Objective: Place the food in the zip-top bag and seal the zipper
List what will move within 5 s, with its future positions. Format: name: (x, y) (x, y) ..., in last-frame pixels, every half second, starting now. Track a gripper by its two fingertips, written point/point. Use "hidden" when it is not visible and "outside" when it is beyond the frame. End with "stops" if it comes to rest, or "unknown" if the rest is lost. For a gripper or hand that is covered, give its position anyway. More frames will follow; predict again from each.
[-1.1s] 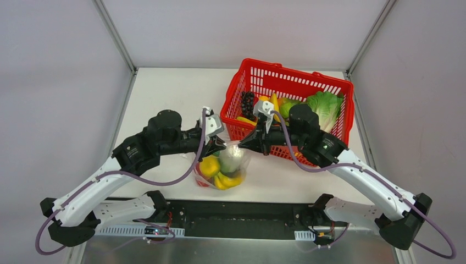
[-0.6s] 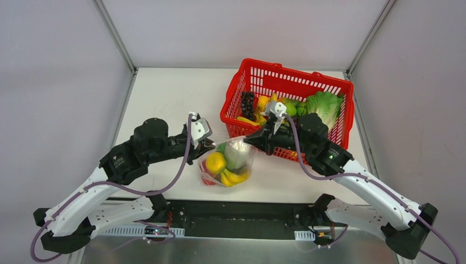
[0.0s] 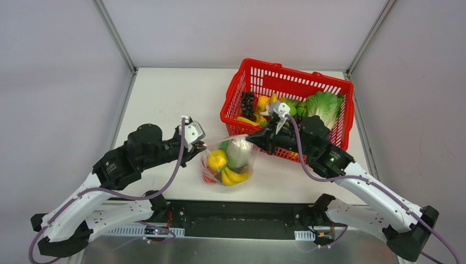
clear zip-top bag filled with toy food: (228, 160) (227, 160) (227, 159) (220, 151) (204, 135) (197, 133) (200, 147) (203, 159) (207, 160) (209, 161) (211, 161)
red plastic basket of toy produce: (288, 110) (288, 110) (288, 110) (288, 110) (288, 110) (288, 110) (288, 110) (288, 110) (288, 109) (290, 103) (297, 95)
robot's left gripper: (205, 145)/(205, 146) (195, 144)/(195, 145) (188, 145)/(188, 145) (170, 130)/(190, 146) (141, 127)/(166, 132) (127, 131)/(151, 133) (128, 131)/(153, 133) (159, 135)/(183, 140) (181, 144)/(202, 148) (193, 152)/(212, 156) (202, 151)/(221, 155)
robot's right gripper: (246, 137)/(246, 137) (247, 136)/(247, 136) (247, 137)/(247, 137) (239, 138)/(239, 138) (207, 113)/(207, 113) (206, 133)/(206, 133) (214, 177)/(214, 177) (226, 181)/(228, 175) (233, 162)/(240, 153) (247, 149)/(259, 144) (259, 136)/(271, 134)

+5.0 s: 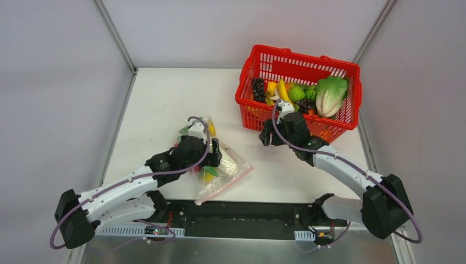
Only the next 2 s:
robot's left gripper: (203, 151)/(222, 154) (204, 143)/(224, 147) (172, 131)/(195, 135) (147, 127)/(170, 121) (144, 134)/(166, 126)
robot's right gripper: (259, 136)/(272, 134) (249, 144)/(258, 139) (262, 112)/(279, 107) (304, 88)/(324, 97) (299, 95)/(318, 103)

